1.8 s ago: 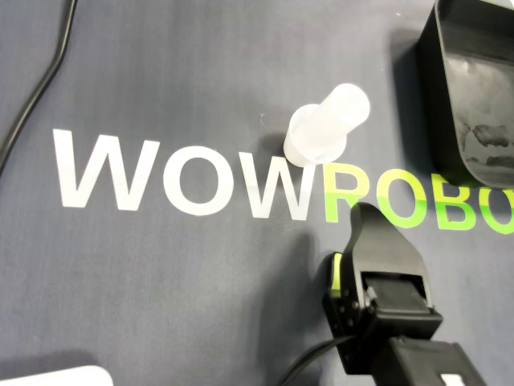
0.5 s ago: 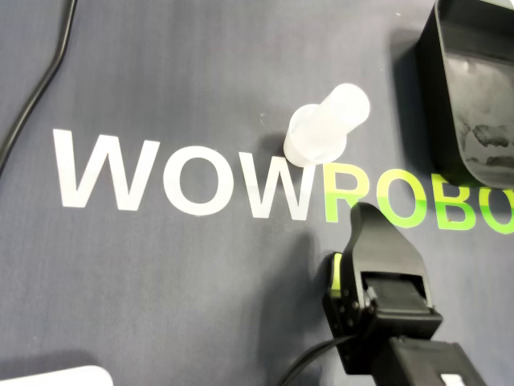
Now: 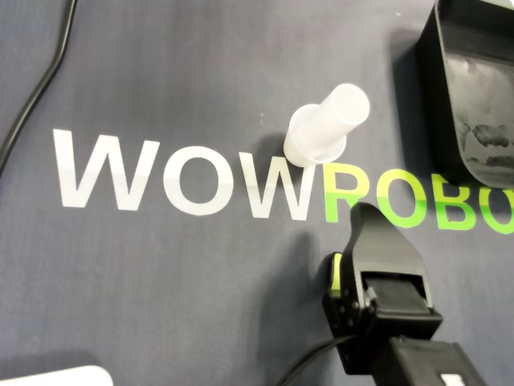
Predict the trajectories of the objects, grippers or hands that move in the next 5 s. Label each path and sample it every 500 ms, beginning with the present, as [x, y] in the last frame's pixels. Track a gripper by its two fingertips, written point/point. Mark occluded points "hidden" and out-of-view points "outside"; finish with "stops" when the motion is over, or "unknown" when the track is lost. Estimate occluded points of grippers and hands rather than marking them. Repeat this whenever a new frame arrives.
gripper: [336, 227]/[328, 254] [336, 227]/[328, 254] [336, 227]/[328, 254] [333, 227]/[326, 254] [337, 216]/[329, 244] [389, 111]/[380, 146] [388, 22]/[421, 42] [332, 56]/[372, 61] [305, 70]/[342, 74] [290, 88]/[324, 90] [298, 94]/[317, 95]

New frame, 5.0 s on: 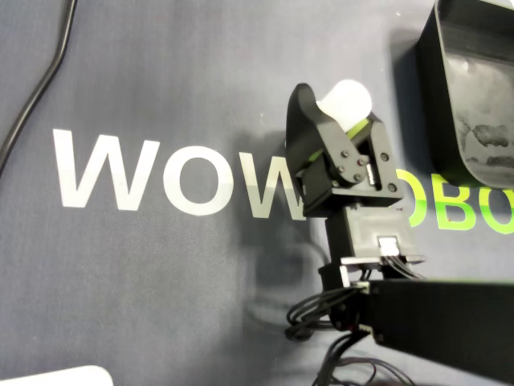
white translucent plastic tube: [330, 121] [351, 113] [372, 105] hidden hidden hidden hidden [458, 39] [409, 48] [366, 74] [349, 96]
gripper: [298, 94]/[317, 95] [305, 96]/[312, 97] [338, 60]/[344, 60] outside outside outside outside outside [348, 11]/[354, 13] [331, 38]/[338, 38] [313, 62]/[319, 62]

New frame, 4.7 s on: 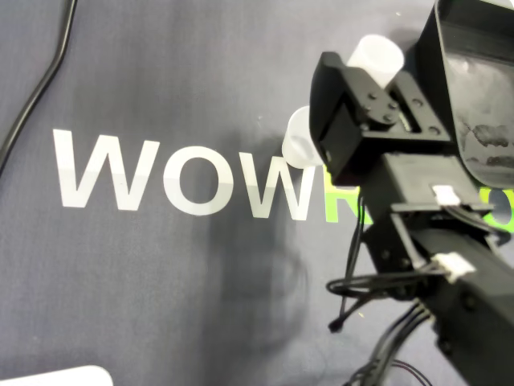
white translucent plastic tube: [358, 87] [343, 102] [328, 118] [324, 121] stops
gripper: [322, 61]/[328, 62] [306, 67]/[313, 67] [304, 39]/[329, 45] [416, 0]/[410, 40] [342, 189]/[336, 220] [329, 222]/[324, 252] stops

